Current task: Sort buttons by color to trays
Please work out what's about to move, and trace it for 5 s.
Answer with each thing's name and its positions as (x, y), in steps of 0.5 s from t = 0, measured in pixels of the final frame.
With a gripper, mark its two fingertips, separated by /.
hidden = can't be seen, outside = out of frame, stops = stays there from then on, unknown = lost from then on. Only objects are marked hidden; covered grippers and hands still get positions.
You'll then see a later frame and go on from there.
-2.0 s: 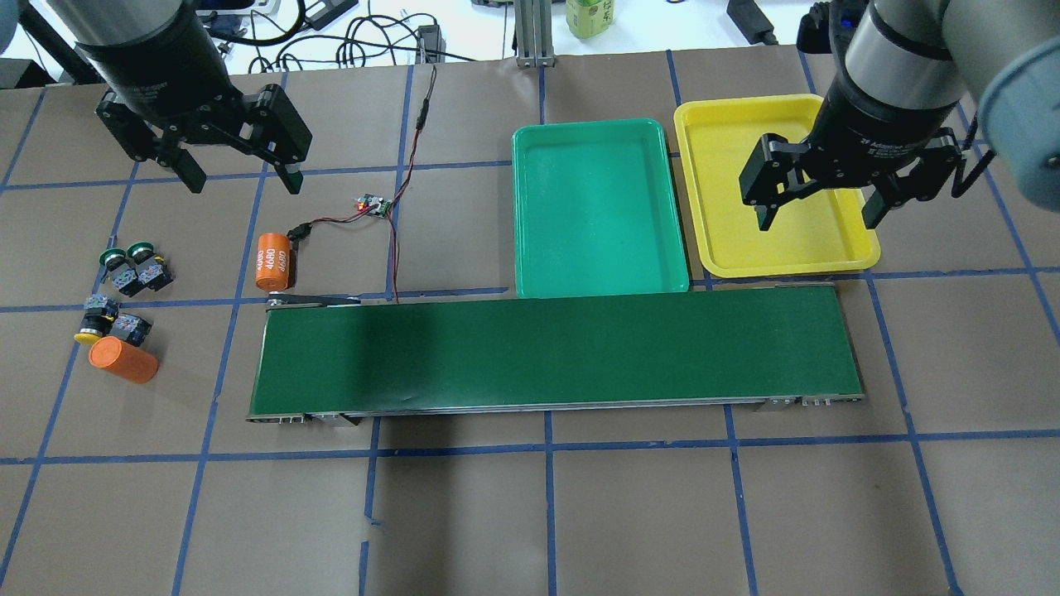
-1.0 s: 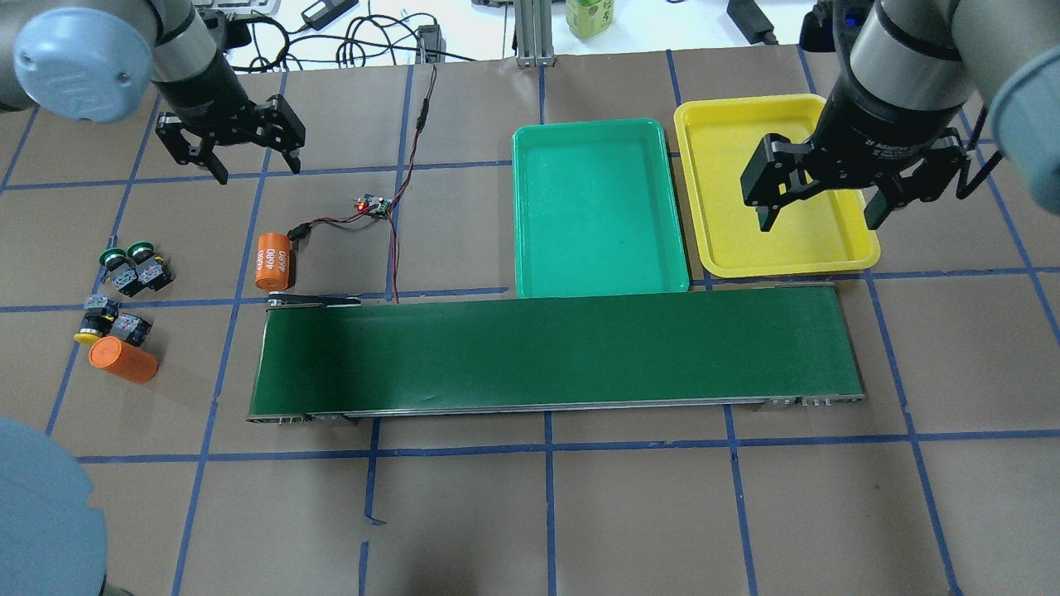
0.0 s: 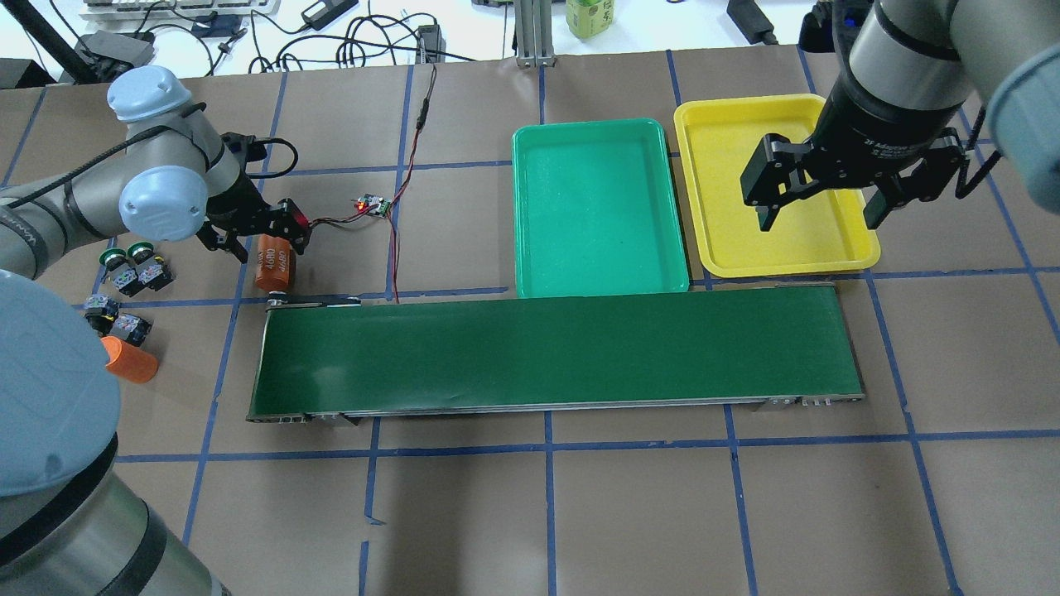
orange cylinder labeled 4680: (273, 260) (271, 258) (251, 239) (276, 263) (305, 318) (320, 339) (341, 342) (352, 341) (363, 341) (375, 341) (386, 341)
robot's left gripper: (249, 255)/(301, 247) (260, 257)/(291, 252) (241, 232)/(271, 231) (268, 240)/(293, 254) (311, 310)/(324, 336) (322, 317)/(335, 353) (276, 285)/(304, 336) (126, 284)/(172, 313) (74, 251)/(123, 264) (101, 243)/(134, 268) (120, 242)/(148, 270)

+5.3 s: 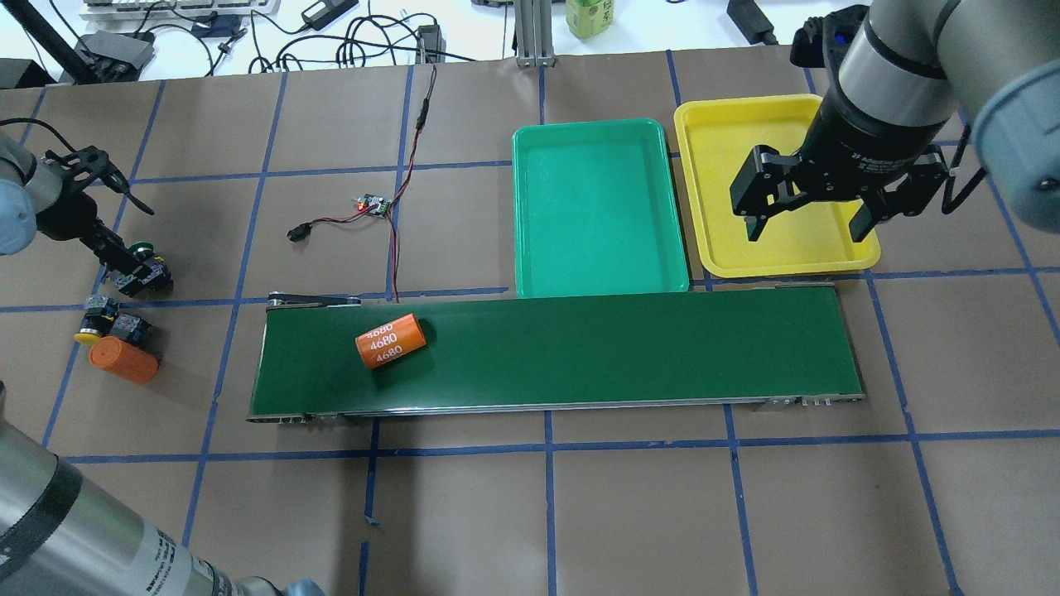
orange cylinder labeled 4680: (391, 341) (409, 339) (421, 339) (429, 339) (440, 339) (460, 338) (474, 338) (487, 338) (500, 337) (514, 336) (525, 336)
green push button: (149, 265) (149, 265) (153, 263) (173, 242) (230, 265) (328, 333) (352, 339) (366, 339) (379, 339) (393, 339) (404, 339)
robot's left gripper: (129, 243)/(154, 274) (140, 250)/(162, 282) (146, 248)/(167, 276) (181, 239)/(218, 255) (216, 302)/(263, 301) (307, 337)/(358, 331) (279, 314)/(341, 306) (143, 237)/(201, 239) (99, 227)/(138, 250) (101, 240)/(130, 269) (110, 255)/(138, 283)

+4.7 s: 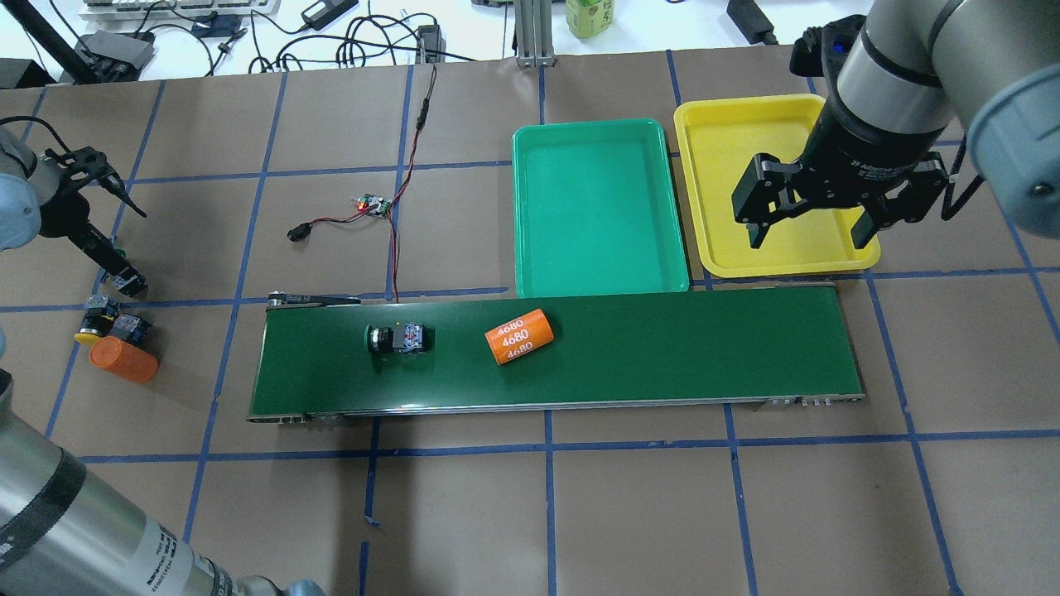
orange cylinder labeled 4680: (518, 336) (530, 335) (541, 335) (553, 334) (569, 334) (584, 334) (596, 333) (608, 333) (621, 333) (631, 332) (644, 331)
green push button: (397, 339) (408, 339) (418, 338) (430, 338) (445, 337) (460, 336) (472, 336) (484, 336) (497, 335) (507, 334) (520, 334)
green push button: (121, 272) (125, 268) (129, 265) (152, 268) (272, 306) (347, 329) (367, 335) (384, 338) (398, 338) (406, 338) (420, 337)
robot's left gripper: (104, 243)/(133, 272) (113, 260)/(140, 288) (116, 259)/(142, 281) (159, 244)/(200, 253) (275, 304)/(326, 300) (331, 336)/(383, 331) (301, 302)/(364, 295) (141, 279)/(201, 273) (63, 327)/(115, 327) (83, 353)/(133, 353) (93, 355)/(135, 356)

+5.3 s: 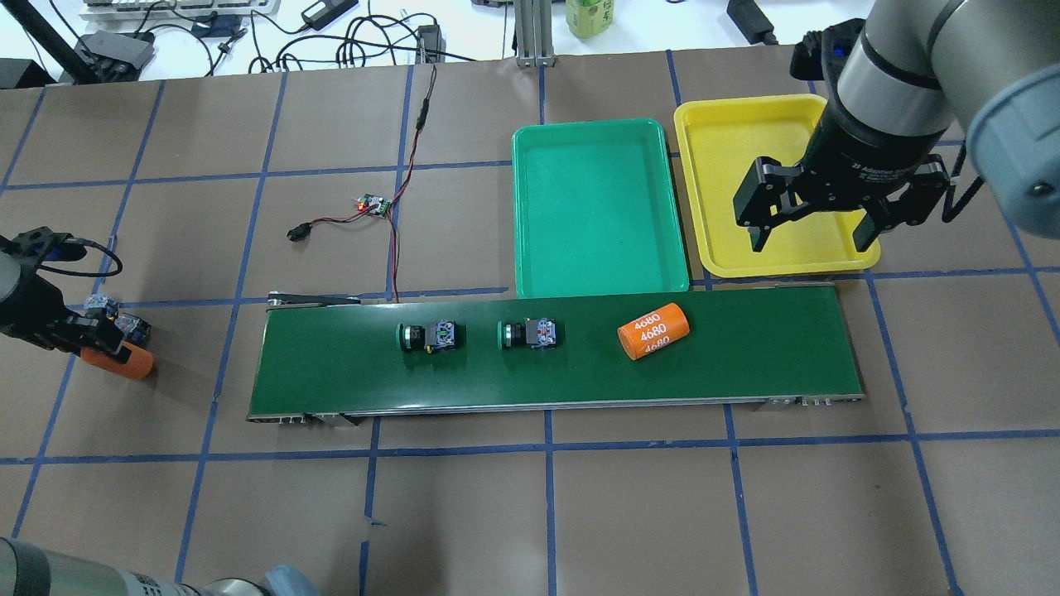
orange cylinder labeled 4680: (653, 331) (664, 331) (676, 330) (688, 330) (700, 329) (712, 328) (724, 328) (737, 327) (749, 326) (761, 325) (773, 324)
green push button: (528, 334) (540, 334) (552, 333) (563, 333) (575, 332) (587, 332) (598, 331) (609, 331) (620, 331) (632, 330) (643, 329)
green push button: (429, 336) (440, 336) (451, 335) (462, 334) (474, 334) (486, 334) (497, 334) (509, 333) (521, 333) (532, 333) (544, 333)
plain orange cylinder: (118, 356) (185, 349) (252, 342) (320, 335) (340, 333) (355, 332) (368, 331) (379, 331) (390, 331) (402, 330) (413, 329)
robot's left gripper: (102, 354)/(129, 355) (152, 332)/(181, 332) (275, 316)/(308, 313) (307, 328)/(342, 325) (278, 310)/(341, 303) (170, 264)/(233, 251) (77, 273)/(131, 271) (58, 292)/(108, 291) (69, 304)/(117, 303) (86, 307)/(110, 307) (96, 284)/(118, 285)
robot's right gripper: (759, 243)/(853, 244) (759, 246)/(853, 247) (761, 261)/(855, 262) (761, 262)/(855, 264) (761, 262)/(856, 264) (761, 262)/(855, 263) (760, 245)/(854, 250) (763, 207)/(850, 243) (752, 216)/(808, 277) (695, 240)/(732, 304) (676, 264)/(709, 322)

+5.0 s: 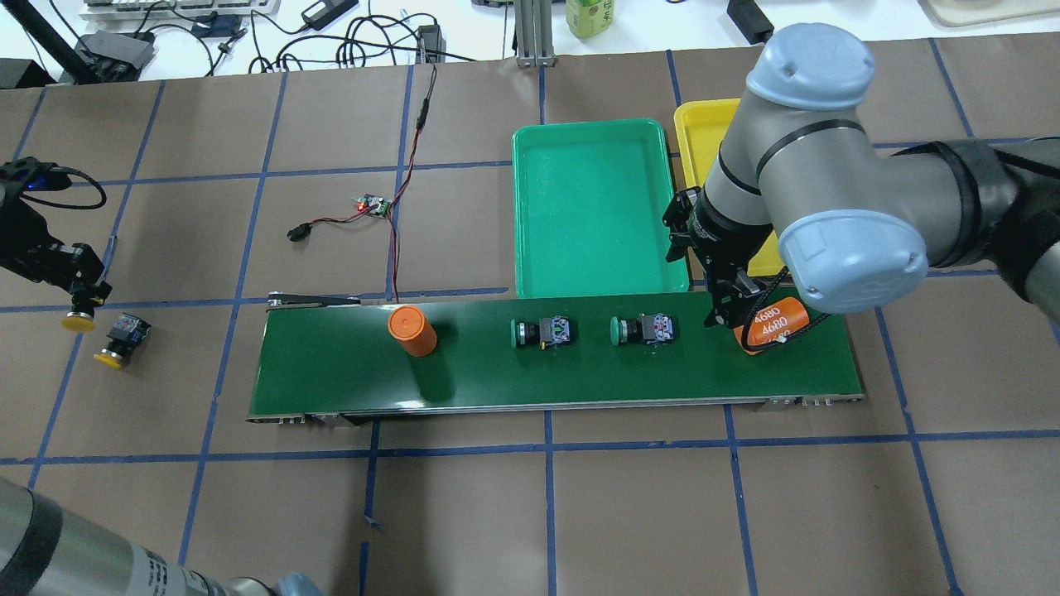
orange cylinder labeled 4680: (772, 324) (785, 324) hidden hidden hidden (830, 317) (858, 320) (887, 323) (911, 316) hidden hidden
green push button: (643, 329) (656, 329) (668, 329) (675, 325) (668, 291) (658, 231) (649, 225) (641, 219) stops
green push button: (543, 333) (556, 331) (568, 331) (580, 331) (589, 329) (600, 329) (611, 329) (622, 328) (633, 328) (645, 328) (654, 321)
plain orange cylinder: (412, 329) (426, 329) (439, 329) (451, 328) (461, 328) (471, 328) (482, 327) (494, 326) (506, 326) (517, 326) (529, 326)
yellow push button: (83, 306) (213, 312) (290, 348) (326, 364) (333, 364) (343, 363) (354, 363) (365, 363) (377, 363) (388, 361) (400, 361)
yellow push button: (123, 339) (123, 339) (123, 339) (123, 339) (123, 339) (122, 339) (121, 339) (120, 339) (131, 333) (210, 311) (264, 312)
robot's left gripper: (92, 286)/(114, 287) (209, 293)/(235, 292) (283, 329)/(310, 329) (291, 332)/(330, 331) (236, 278)/(299, 278) (116, 291)/(171, 298) (95, 312)/(140, 326) (108, 314)/(146, 329) (132, 317)/(152, 323) (201, 287)/(227, 288) (283, 304)/(311, 303)
robot's right gripper: (676, 263)/(710, 321) (669, 276)/(697, 332) (670, 287)/(698, 341) (677, 302)/(698, 342) (679, 281)/(693, 306) (664, 213)/(676, 236) (650, 202)/(666, 232) (653, 183)/(681, 234) (673, 222)/(704, 279) (674, 282)/(704, 339) (671, 294)/(700, 349)

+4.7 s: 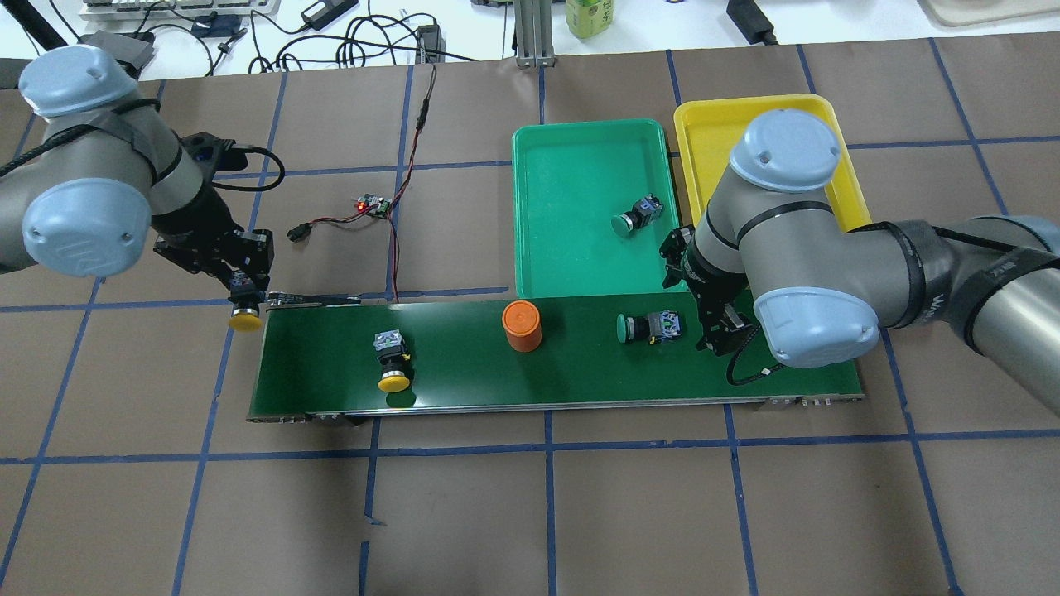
green push button: (649, 328) (657, 317) (664, 307) (668, 293) (652, 259) (636, 226) (638, 242) stops
plain orange cylinder: (522, 326) (533, 326) (545, 325) (557, 324) (570, 324) (583, 323) (594, 323) (612, 321) (625, 321) (638, 321) (650, 320)
yellow push button: (393, 361) (404, 361) (415, 361) (426, 361) (438, 360) (451, 359) (461, 359) (479, 358) (493, 358) (504, 358) (516, 357)
yellow push button: (245, 301) (275, 318) (306, 334) (333, 348) (346, 347) (358, 346) (367, 346) (385, 346) (398, 344) (410, 344) (421, 344)
robot's left gripper: (237, 283)/(264, 283) (295, 319)/(323, 318) (276, 298)/(334, 296) (230, 210)/(305, 204) (217, 178)/(301, 174) (195, 203)/(284, 203) stops
robot's right gripper: (673, 286)/(703, 343) (670, 298)/(699, 353) (674, 312)/(690, 340) (667, 251)/(682, 276) (645, 208)/(659, 231) (635, 203)/(653, 231) (636, 178)/(667, 227) (659, 165)/(696, 221) (680, 184)/(748, 232) (685, 201)/(774, 218) (690, 219)/(779, 220)

